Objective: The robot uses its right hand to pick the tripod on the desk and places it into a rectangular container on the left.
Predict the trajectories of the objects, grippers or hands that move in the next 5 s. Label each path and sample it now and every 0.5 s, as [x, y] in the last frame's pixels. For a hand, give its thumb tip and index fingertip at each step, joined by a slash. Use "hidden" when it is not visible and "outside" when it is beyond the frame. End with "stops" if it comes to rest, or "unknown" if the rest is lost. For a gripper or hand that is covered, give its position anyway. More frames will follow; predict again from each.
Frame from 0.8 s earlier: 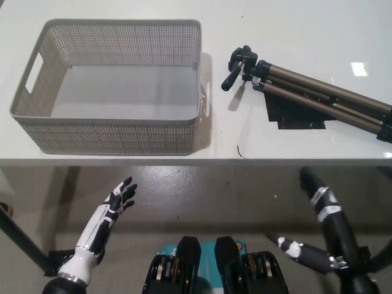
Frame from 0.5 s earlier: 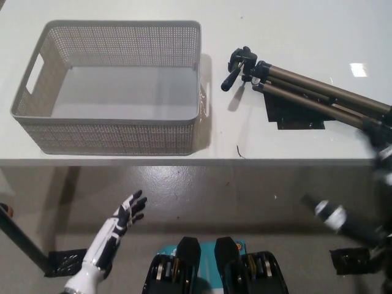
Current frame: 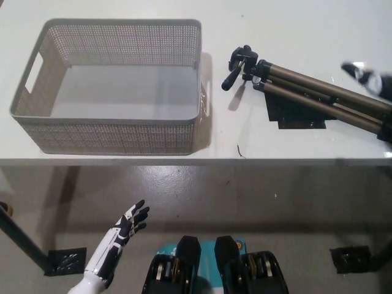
folded bronze and black tripod: [323, 99] [323, 99] [323, 99] [319, 100] [313, 94] [307, 89] [303, 73] [304, 32] [271, 12] [216, 2] [163, 22]
left robot hand: [146, 225]/[143, 201] [145, 229]/[143, 205] [146, 234]/[144, 210] [147, 235]/[145, 211] [147, 233]/[146, 210] [148, 233]/[147, 209] [148, 235]/[147, 211] [146, 239]/[145, 215] [146, 243]/[145, 219] [147, 248]/[145, 224] [149, 250]/[148, 226]
right robot hand: [342, 66]/[391, 21] [301, 58]/[328, 4] [306, 109]/[313, 61] [309, 121]/[322, 84] [308, 115]/[319, 76] [303, 105]/[309, 66] [300, 82]/[303, 48] [304, 42]/[307, 4] outside outside [162, 31]/[155, 9]

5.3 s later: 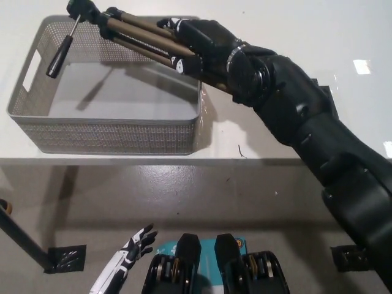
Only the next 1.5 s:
folded bronze and black tripod: [164, 47] [170, 68] [145, 75] [145, 75]
left robot hand: [152, 249]/[152, 225] [160, 241]/[161, 219] [162, 246]/[165, 223] [162, 247]/[165, 224]
right robot hand: [173, 63]/[159, 23] [188, 49]/[187, 0] outside outside

